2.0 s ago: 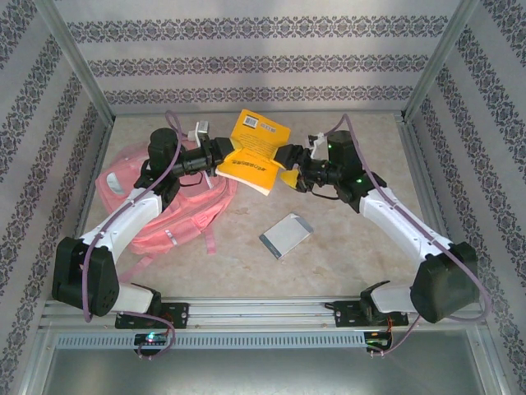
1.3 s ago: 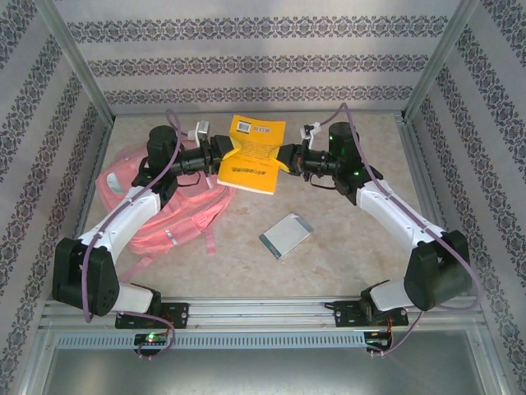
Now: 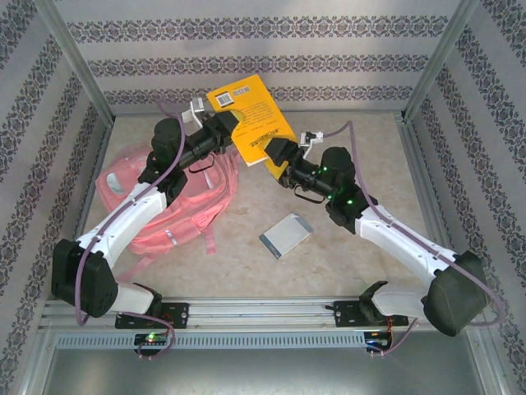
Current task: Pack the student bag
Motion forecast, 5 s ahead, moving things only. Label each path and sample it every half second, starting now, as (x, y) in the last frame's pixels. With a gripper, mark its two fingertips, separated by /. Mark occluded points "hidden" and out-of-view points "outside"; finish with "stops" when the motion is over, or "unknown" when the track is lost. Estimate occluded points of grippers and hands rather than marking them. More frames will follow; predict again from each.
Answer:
yellow book: (251, 120) (249, 121) (269, 133) (302, 181) (308, 196) (309, 203) (310, 207) (322, 189) (313, 183) (293, 174) (285, 172)
pink backpack: (167, 197) (167, 197) (167, 197) (167, 197) (167, 197) (167, 197) (173, 194) (215, 186) (225, 187) (233, 194) (236, 196)
robot's left gripper: (243, 119)/(243, 117) (242, 121)/(242, 118) (235, 138)/(239, 131) (197, 152)/(206, 142) (193, 161)/(203, 152) (197, 168)/(207, 160) (210, 157)/(210, 157) (241, 153)/(241, 153) (241, 165)/(242, 165) (236, 149)/(250, 147) (266, 164)/(283, 165)
robot's right gripper: (261, 146)/(266, 161) (269, 128)/(270, 136) (287, 138)/(287, 141) (318, 182)/(320, 185) (321, 196)/(323, 199) (322, 201)/(324, 204) (323, 205)/(325, 208) (331, 186)/(334, 189) (319, 176)/(321, 178) (300, 168)/(301, 172) (297, 170)/(297, 173)

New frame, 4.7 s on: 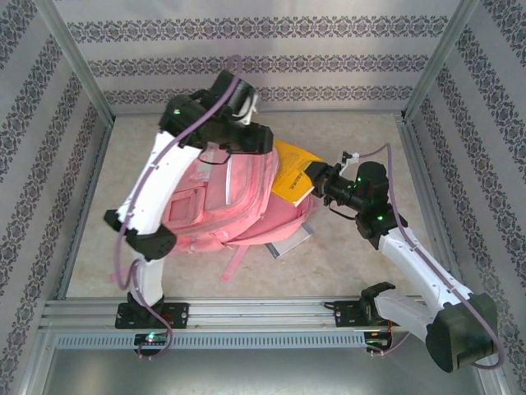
yellow book: (286, 171) (284, 173) (281, 186) (271, 199) (262, 197) (259, 188) (241, 194) hidden hidden (215, 176) (215, 173)
pink backpack: (235, 196) (236, 196) (235, 197) (235, 198) (235, 199) (235, 199) (235, 199) (235, 200) (230, 196) (227, 193) (226, 187)
robot's left gripper: (251, 146)/(267, 146) (265, 163)/(279, 163) (267, 161)/(268, 161) (239, 139)/(239, 139) (241, 140)/(241, 140) (239, 139)/(239, 139) (240, 140)/(240, 140) (245, 143)/(245, 143) (247, 142)/(247, 142) (237, 135)/(237, 135) (224, 129)/(224, 129)
robot's right gripper: (299, 168)/(300, 172) (296, 170)/(296, 174) (296, 176)/(297, 179) (290, 197)/(292, 200) (271, 190)/(272, 193) (278, 178)/(280, 181) (258, 190)/(261, 193) (234, 188)/(237, 191) (216, 185)/(219, 188) (216, 173)/(226, 182) (242, 168)/(252, 174)

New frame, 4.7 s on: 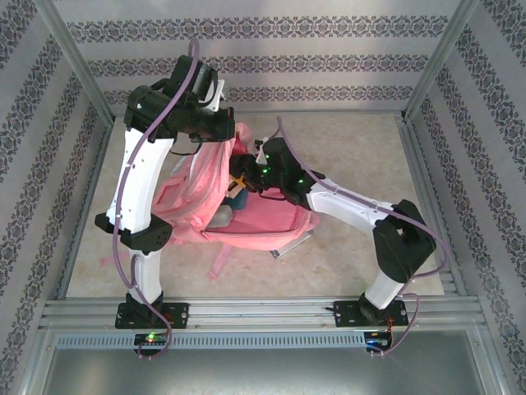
pink backpack: (226, 192) (225, 184) (212, 184) (214, 187) (216, 187) stops
white and grey notebook: (286, 235) (286, 235) (286, 235) (286, 235) (285, 235) (282, 234) (280, 234) (277, 234) (274, 234) (275, 234) (275, 229)
robot's left gripper: (230, 132)/(231, 132) (215, 123)/(215, 123) (233, 130)/(237, 129) (247, 159)/(264, 160) (237, 227)/(250, 218) (245, 233)/(256, 225) (248, 231)/(260, 227) (249, 234)/(261, 233) (250, 236)/(262, 234) (252, 237)/(262, 234) (263, 229)/(270, 226)
robot's right gripper: (223, 168)/(233, 176) (276, 163)/(286, 169) (303, 197)/(315, 203) (303, 216)/(316, 219) (297, 219)/(310, 221) (294, 238)/(305, 240) (300, 240)/(309, 243) (299, 234)/(303, 236) (294, 235)/(297, 236) stops

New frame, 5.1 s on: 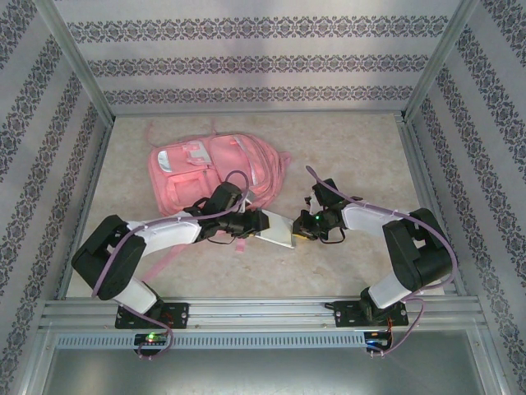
pink backpack: (216, 183) (216, 183) (216, 183) (216, 183) (216, 183) (216, 183) (216, 183) (216, 183) (217, 184) (225, 190) (228, 197)
white and grey notebook: (275, 228) (272, 213) (273, 195) (279, 195) (290, 203) (300, 208) (300, 213) (302, 215) (306, 215) (327, 213) (319, 205)
robot's left gripper: (263, 230)/(270, 227) (261, 215)/(263, 214) (261, 198)/(263, 196) (263, 197)/(264, 196) (236, 170)/(244, 165) (239, 166)/(248, 160) (244, 164)/(252, 158) (247, 157)/(253, 153) (252, 157)/(253, 156) (264, 168)/(264, 168) (254, 175)/(254, 175)
robot's right gripper: (293, 234)/(296, 235) (301, 213)/(313, 220) (292, 193)/(300, 201) (291, 193)/(291, 193) (305, 204)/(307, 206) (314, 208)/(316, 210) (313, 214)/(315, 215) (313, 215)/(315, 217) (316, 216)/(318, 218) (342, 211)/(344, 213) (328, 202)/(331, 203)

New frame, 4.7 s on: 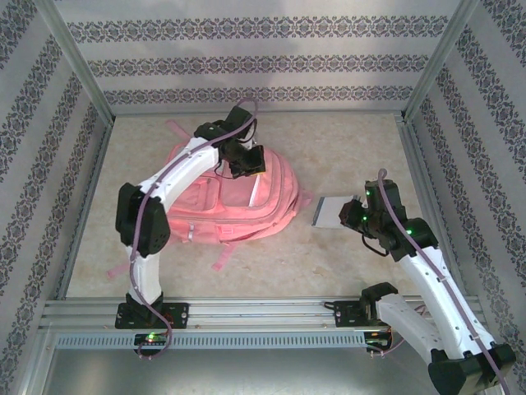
yellow book: hidden hidden hidden hidden hidden hidden (236, 186) (235, 184) (233, 180) (233, 181) (247, 186)
pink backpack: (228, 193) (228, 200) (228, 205) (230, 205) (232, 205) (233, 203) (234, 202) (234, 198) (233, 193) (233, 191) (242, 195)
white and grey notebook: (337, 212) (307, 200) (283, 189) (281, 188) (277, 188) (263, 188) (249, 188) hidden hidden hidden hidden
robot's left gripper: (262, 172)/(262, 172) (250, 183)/(251, 183) (257, 169)/(271, 169) (274, 187)/(289, 192) (271, 185)/(271, 185) (251, 152)/(251, 152) (247, 149)/(248, 149) (250, 147)/(250, 147) (250, 137)/(250, 137) (252, 137)/(252, 137) (264, 137)/(264, 137)
robot's right gripper: (344, 212)/(347, 213) (313, 196)/(314, 198) (295, 188)/(296, 190) (293, 187)/(294, 190) (292, 187)/(293, 189) (297, 201)/(299, 203) (275, 197)/(277, 199) (225, 188)/(227, 190) (201, 177)/(209, 183) (222, 179)/(234, 185) (296, 195)/(304, 199)

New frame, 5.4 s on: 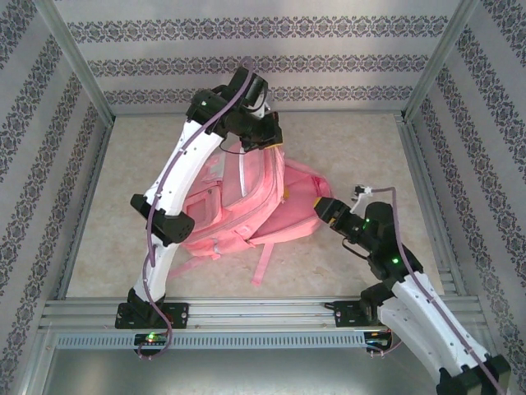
robot's left gripper: (279, 143)/(279, 143) (291, 161)/(305, 155) (252, 148)/(272, 143) (210, 212)/(229, 206) (211, 236)/(223, 220) (214, 246)/(223, 225) (223, 230)/(226, 222) (222, 222)/(222, 221) stops
robot's right gripper: (315, 201)/(323, 207) (336, 207)/(346, 215) (303, 228)/(314, 227) (292, 234)/(305, 230) (290, 239)/(303, 237) (288, 235)/(301, 235) (286, 235)/(297, 236) (275, 254)/(286, 246) (264, 261)/(272, 252) (256, 260)/(265, 252) (256, 254)/(258, 252)

